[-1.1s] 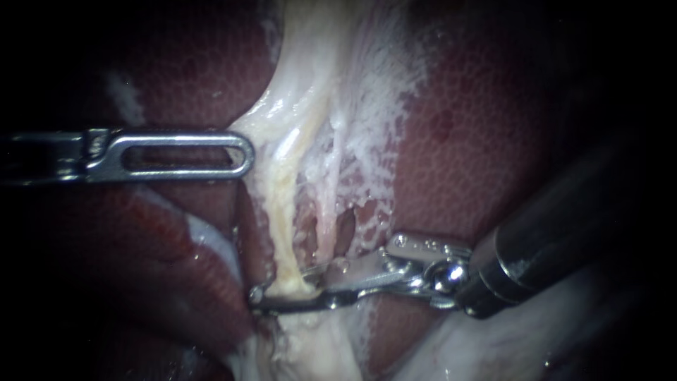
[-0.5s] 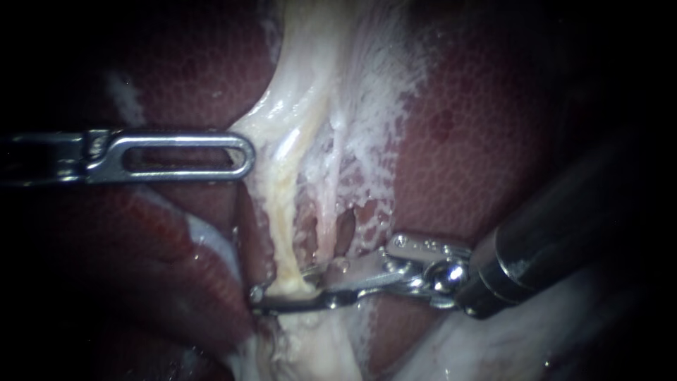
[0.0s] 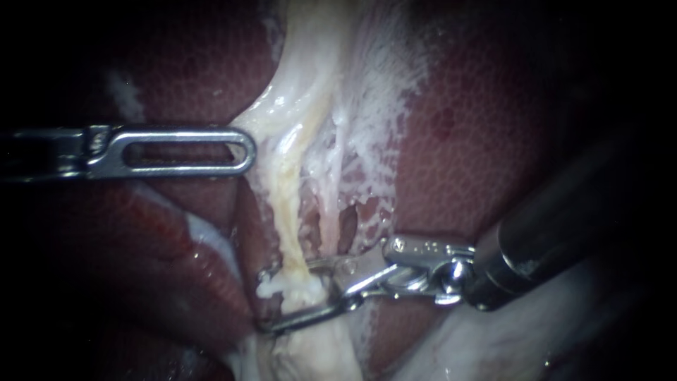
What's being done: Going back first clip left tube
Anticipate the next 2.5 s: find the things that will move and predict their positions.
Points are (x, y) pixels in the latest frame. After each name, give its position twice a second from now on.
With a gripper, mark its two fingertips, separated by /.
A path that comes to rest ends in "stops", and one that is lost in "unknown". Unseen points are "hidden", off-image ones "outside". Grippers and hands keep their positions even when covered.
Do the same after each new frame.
right gripper: (261, 274)/(261, 329) (282, 258)/(284, 317) (302, 242)/(307, 305) (323, 225)/(330, 293) (409, 176)/(419, 251) (420, 166)/(431, 243)

